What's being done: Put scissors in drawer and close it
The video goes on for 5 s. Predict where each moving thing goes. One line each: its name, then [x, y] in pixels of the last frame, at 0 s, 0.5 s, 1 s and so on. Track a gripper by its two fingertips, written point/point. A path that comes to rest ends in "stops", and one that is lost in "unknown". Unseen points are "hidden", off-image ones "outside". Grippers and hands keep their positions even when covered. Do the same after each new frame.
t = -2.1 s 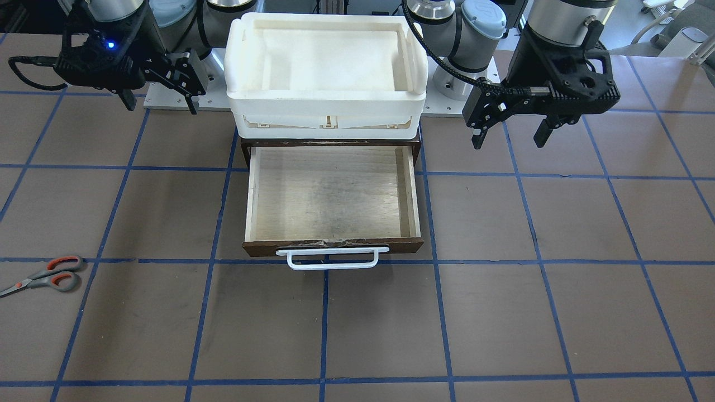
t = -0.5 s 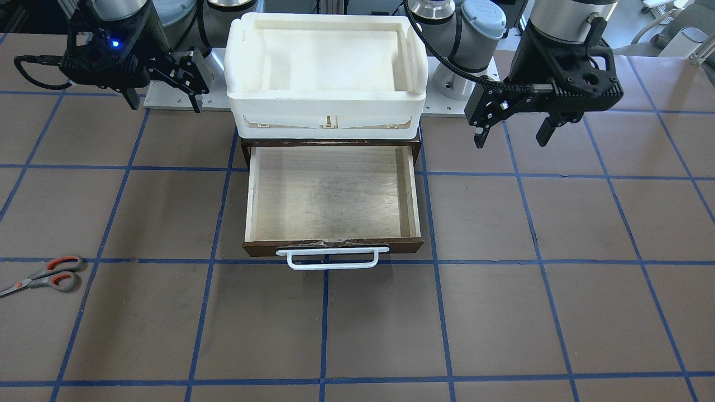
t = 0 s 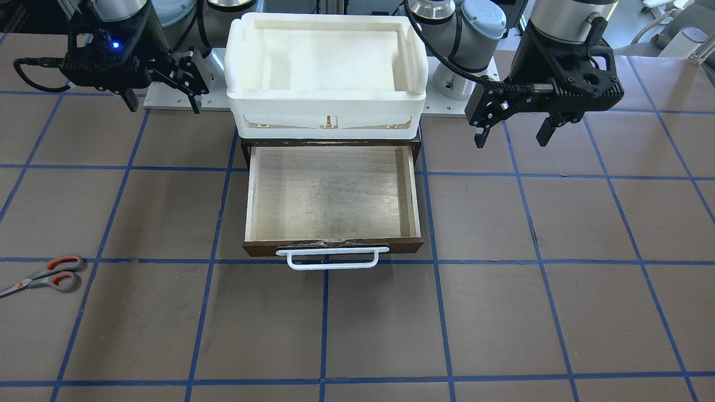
left gripper: [133, 111]/[197, 113] [111, 117]/[176, 114] [89, 124]/[155, 115] outside outside outside outside outside [3, 313]/[6, 293] [7, 318]/[12, 293] [10, 315]/[15, 292]

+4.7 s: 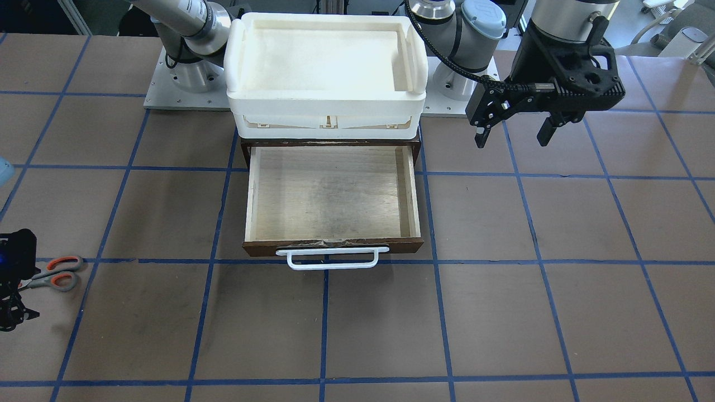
orange and grey scissors: [40, 278] [40, 278] [40, 278] [40, 281] [39, 283] [31, 275] [88, 255] [161, 234] [246, 211] [317, 194] [334, 198]
left gripper: [9, 319]/[15, 294] [11, 312]/[15, 292] [12, 306]/[14, 290] [10, 303]/[12, 289] [7, 301]/[9, 287] [3, 289]/[5, 277] [57, 267]/[59, 256] [126, 243]/[128, 232] [220, 217]/[221, 207] [299, 199]/[300, 190] [321, 204]/[322, 194]

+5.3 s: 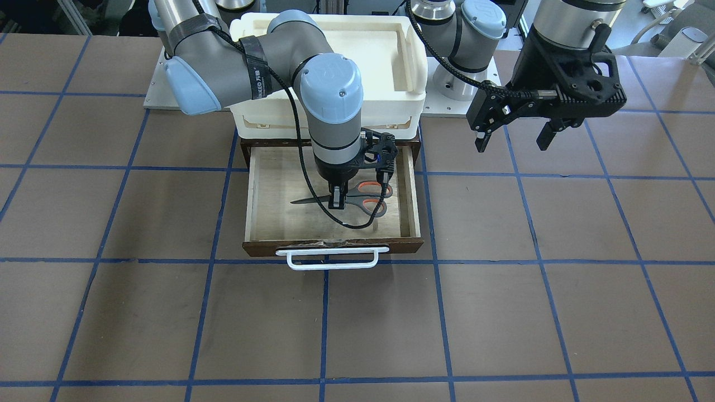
orange and grey scissors: [346, 200] [346, 206] [346, 208] [346, 208] [346, 208] [346, 208] [346, 208] [346, 208] [346, 204] [346, 193] [345, 183]
wooden drawer with white handle: [332, 202] [332, 202] [332, 202] [332, 202] [332, 202] [332, 202] [332, 202] [332, 202] [332, 199] [332, 191] [333, 182]
left gripper: [336, 208]/[336, 198] [309, 200]/[320, 188] [262, 182]/[290, 172] [205, 157]/[252, 152] [157, 135]/[219, 134] [152, 128]/[215, 129] [148, 121]/[210, 123] stops
right gripper: [480, 151]/[542, 150] [472, 170]/[533, 168] [449, 204]/[509, 202] [416, 248]/[476, 247] [384, 287]/[443, 285] [353, 297]/[408, 293] [323, 308]/[373, 301] [321, 304]/[350, 300] [328, 290]/[338, 290] [328, 271]/[338, 271] [329, 251]/[339, 251]

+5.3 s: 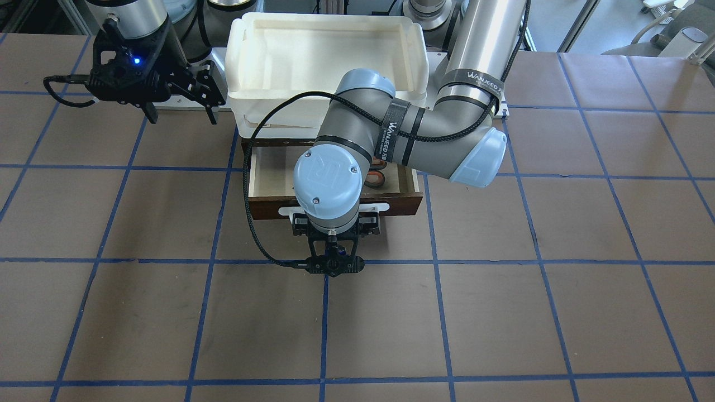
wooden drawer with white handle: [333, 176] [332, 167] stops
left gripper: [153, 122]/[214, 123] [153, 122]/[214, 123] [153, 122]/[214, 123] [153, 122]/[214, 123] [152, 122]/[213, 123] [151, 123]/[212, 124] [150, 126]/[212, 127] [150, 130]/[212, 131] [150, 134]/[211, 135] [150, 141]/[212, 141] [150, 143]/[212, 143]
right gripper: [330, 238]/[340, 238] [333, 217]/[343, 217] [332, 203]/[342, 203] [332, 190]/[342, 190] [328, 195]/[360, 195] [325, 201]/[378, 201] [347, 182]/[406, 182] [375, 157]/[435, 156] [403, 135]/[464, 133] [422, 145]/[482, 145] [429, 148]/[491, 151]

